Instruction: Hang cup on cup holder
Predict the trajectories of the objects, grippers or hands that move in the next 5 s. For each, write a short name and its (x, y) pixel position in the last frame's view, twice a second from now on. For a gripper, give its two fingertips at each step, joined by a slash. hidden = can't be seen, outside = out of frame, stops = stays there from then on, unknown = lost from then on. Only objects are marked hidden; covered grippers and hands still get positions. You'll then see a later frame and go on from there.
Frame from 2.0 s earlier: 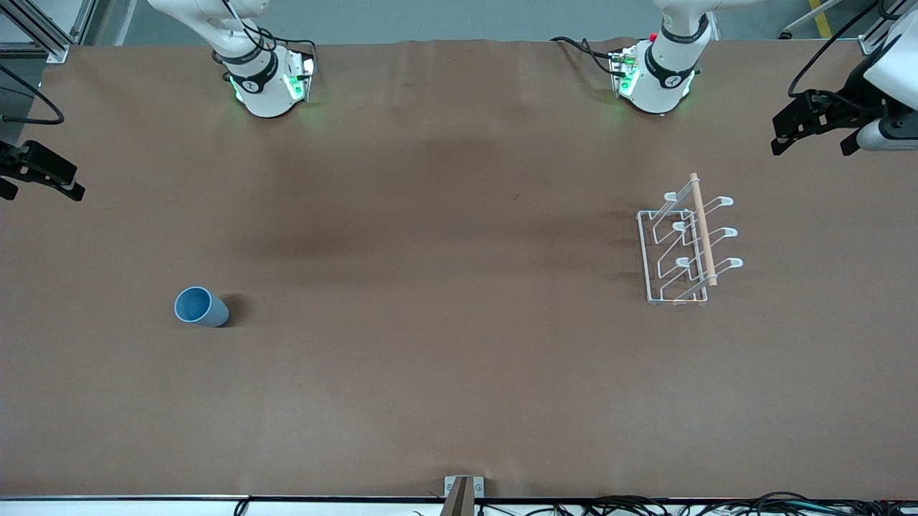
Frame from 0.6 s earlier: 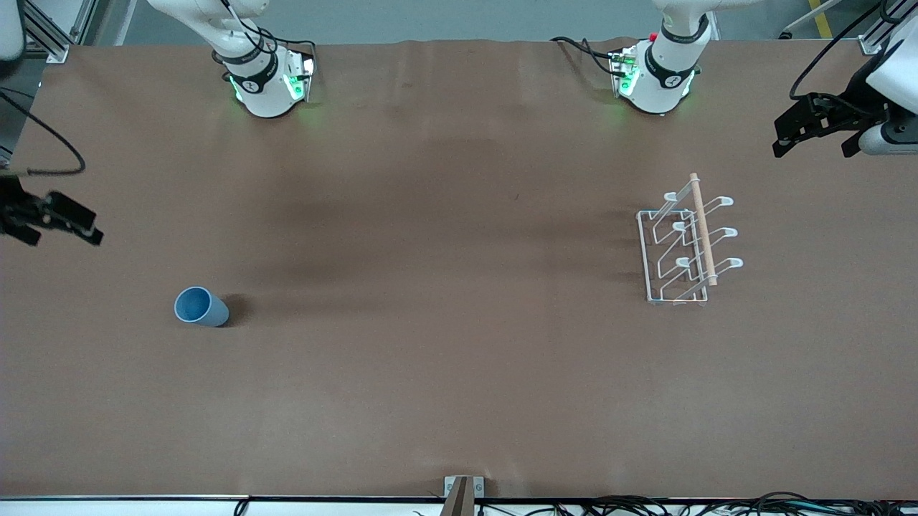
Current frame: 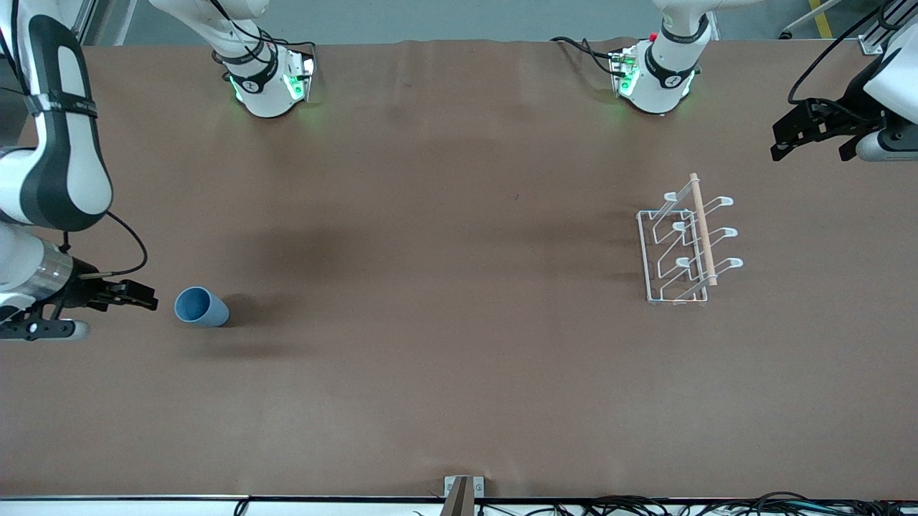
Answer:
blue cup: (201, 307) (201, 307) (201, 307) (202, 307) (203, 303) (219, 290) (290, 265) (324, 222) (358, 179) (377, 158) (381, 156)
robot's left gripper: (776, 156)/(839, 156) (779, 155)/(842, 157) (779, 155)/(843, 157) (780, 154)/(844, 156) (778, 159)/(842, 161) (757, 157)/(817, 163) (602, 154)/(654, 180) (487, 131)/(531, 168) (432, 121)/(470, 164) (398, 115)/(432, 160) (386, 130)/(417, 173)
robot's right gripper: (106, 306)/(152, 305) (143, 296)/(183, 295) (157, 306)/(191, 306) (176, 308)/(190, 308) (177, 308)/(179, 308) (196, 293)/(198, 292) (285, 274)/(286, 273) (343, 209)/(344, 208) (348, 182)/(348, 180) (368, 172)/(368, 170) (371, 169)/(372, 168)

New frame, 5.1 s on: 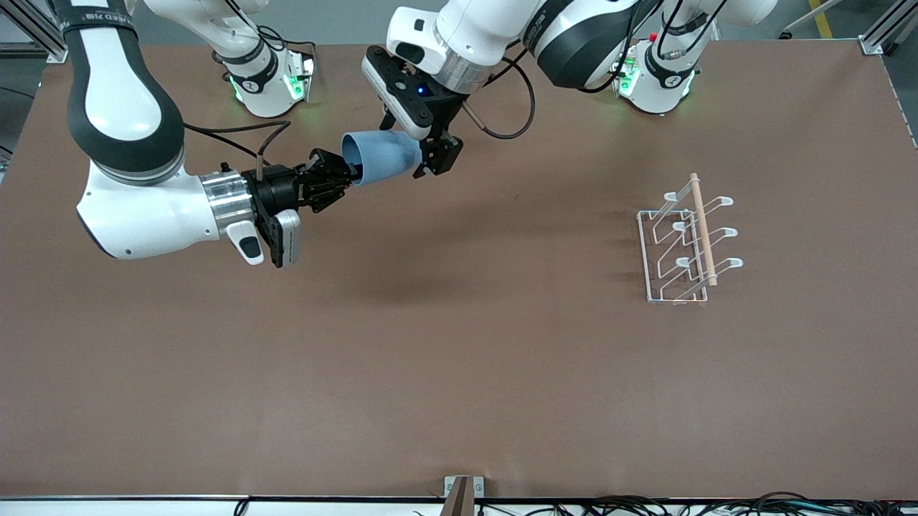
blue cup: (382, 156) (382, 155) (384, 157) (421, 168) (513, 186) (605, 204) (671, 223) (690, 240) (692, 250) (703, 254) (693, 257)
robot's left gripper: (384, 131)/(415, 174) (373, 140)/(402, 182) (376, 150)/(398, 182) (400, 157)/(421, 188) (494, 160)/(514, 187) (623, 180)/(643, 208) (692, 211)/(706, 239) (704, 231)/(713, 262) (706, 238)/(712, 269) (717, 242)/(725, 273) (708, 242)/(716, 276)
robot's right gripper: (371, 169)/(372, 168) (373, 168)/(373, 166) (375, 170)/(376, 165) (368, 177)/(372, 162) (263, 227)/(278, 196) (166, 241)/(205, 214) (173, 230)/(227, 219) (137, 231)/(194, 224) (71, 230)/(127, 230) (58, 201)/(114, 203) (72, 205)/(128, 206)

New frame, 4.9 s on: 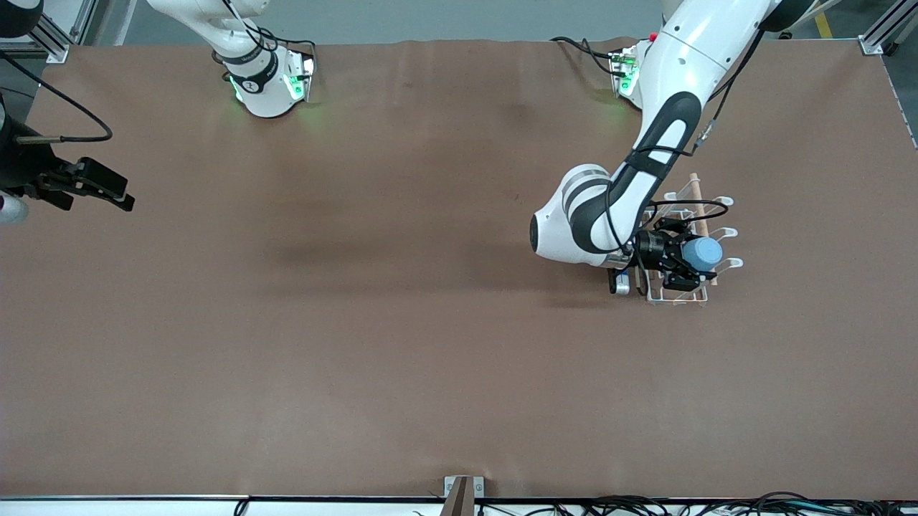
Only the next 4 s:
blue cup: (696, 255) (674, 266) (666, 269) stops
robot's left gripper: (710, 243)/(717, 275) (700, 242)/(712, 279) (651, 240)/(687, 265) (632, 238)/(682, 255) (666, 234)/(724, 237) (751, 206)/(815, 202) (767, 160)/(830, 157) (765, 158)/(827, 154) unknown
robot's right gripper: (73, 204)/(129, 205) (61, 208)/(118, 208) (48, 207)/(108, 207) stops

